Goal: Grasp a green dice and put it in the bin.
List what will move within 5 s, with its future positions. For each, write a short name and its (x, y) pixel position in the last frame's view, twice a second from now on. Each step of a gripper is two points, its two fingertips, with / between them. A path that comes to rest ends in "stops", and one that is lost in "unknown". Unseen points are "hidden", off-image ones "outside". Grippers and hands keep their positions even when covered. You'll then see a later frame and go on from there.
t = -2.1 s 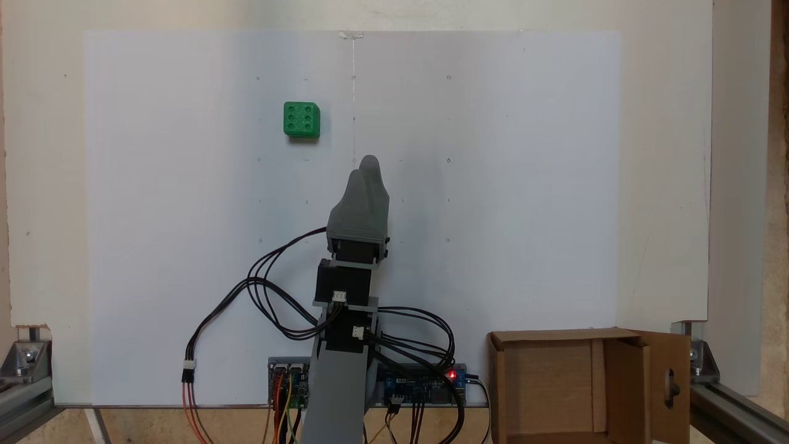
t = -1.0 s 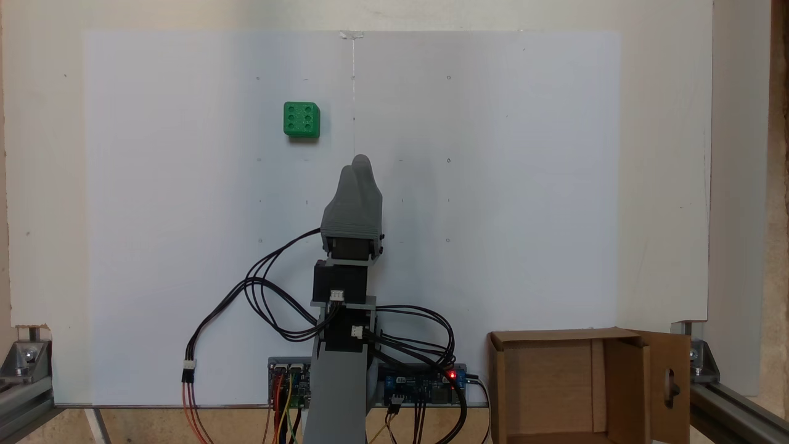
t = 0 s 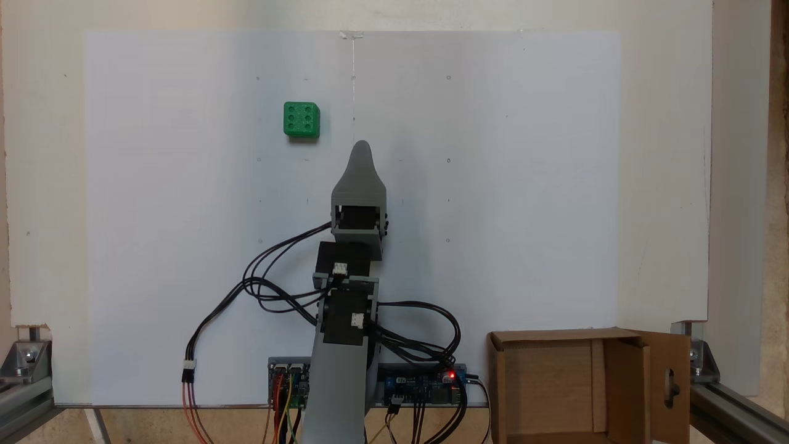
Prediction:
gripper: (361, 138)/(363, 164) (362, 130)/(360, 172) (345, 150)/(339, 204) (330, 104)/(323, 160) (311, 99)/(305, 155) (297, 84)/(291, 137) (300, 79)/(292, 131) (301, 75)/(293, 126) (306, 78)/(297, 128) stops

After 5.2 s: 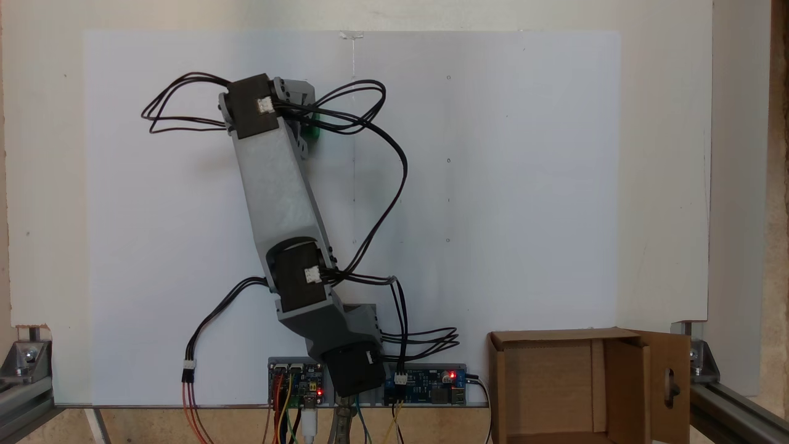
green dice: (302, 120) (304, 120) (305, 121) (306, 121) (306, 122) (306, 122) (306, 122) (306, 121) (309, 133) hidden (517, 233)
gripper: (299, 85)/(293, 132) (299, 80)/(292, 127) (309, 81)/(300, 126) (312, 82)/(303, 126) (309, 92)/(302, 128) (308, 94)/(302, 128) (309, 95)/(303, 128) (306, 101)/(301, 124) (309, 108)/(304, 130) (339, 90)/(330, 115) (473, 139)/(453, 156)

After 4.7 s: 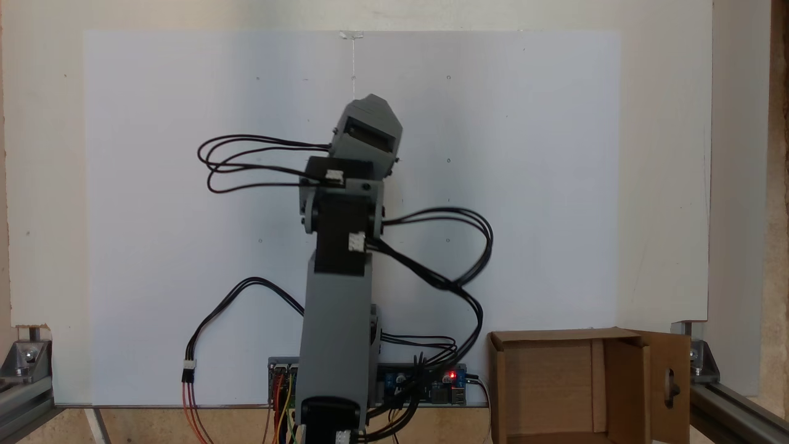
green dice: hidden (517, 233) (574, 386) (577, 402) hidden (577, 407) stops
gripper: (377, 93)/(363, 116) (547, 205)/(521, 216) (617, 387)/(586, 382) (611, 410)/(584, 406) (708, 416)/(646, 404) (696, 162)/(636, 182) (365, 75)/(365, 118) (355, 137)/(357, 168) (353, 154)/(356, 168) (347, 185)/(353, 171) (347, 185)/(352, 171)

